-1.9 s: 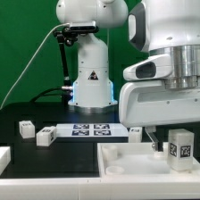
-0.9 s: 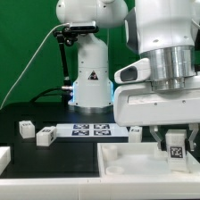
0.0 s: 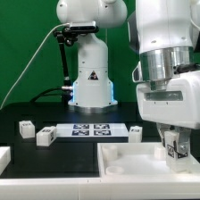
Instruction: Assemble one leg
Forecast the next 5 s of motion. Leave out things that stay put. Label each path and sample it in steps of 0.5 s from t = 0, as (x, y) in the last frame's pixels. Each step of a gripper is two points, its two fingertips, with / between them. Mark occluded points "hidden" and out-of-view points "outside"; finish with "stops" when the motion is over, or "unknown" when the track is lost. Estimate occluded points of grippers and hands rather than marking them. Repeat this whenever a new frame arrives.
gripper: (171, 148)/(180, 150) (163, 146)/(190, 150) (159, 147)/(198, 147) (161, 148)/(198, 146) (171, 148)/(188, 147) (170, 148)/(187, 149) (171, 148)/(182, 149) (168, 146)/(187, 151) (161, 147)/(198, 151) (156, 146)/(195, 146) (160, 146)/(190, 145)

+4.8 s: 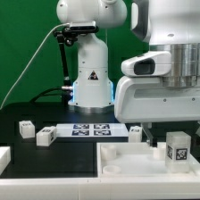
white table leg with markers: (178, 153) (175, 153) (173, 153) (174, 153) (175, 153) (175, 153) (175, 153) (175, 153) (174, 153) (170, 153) (167, 153)
white square tabletop: (148, 162) (146, 162) (145, 162) (145, 162) (145, 162) (145, 162) (145, 162) (145, 162) (143, 162) (140, 161) (136, 160)
gripper: (157, 146)/(193, 144) (166, 146)/(184, 146) (164, 146)/(180, 148) (167, 146)/(178, 149) (160, 144)/(186, 149) (157, 146)/(195, 146) (161, 148)/(198, 145) (165, 149)/(188, 146) (166, 148)/(183, 147) (164, 147)/(181, 148) (154, 146)/(176, 149)

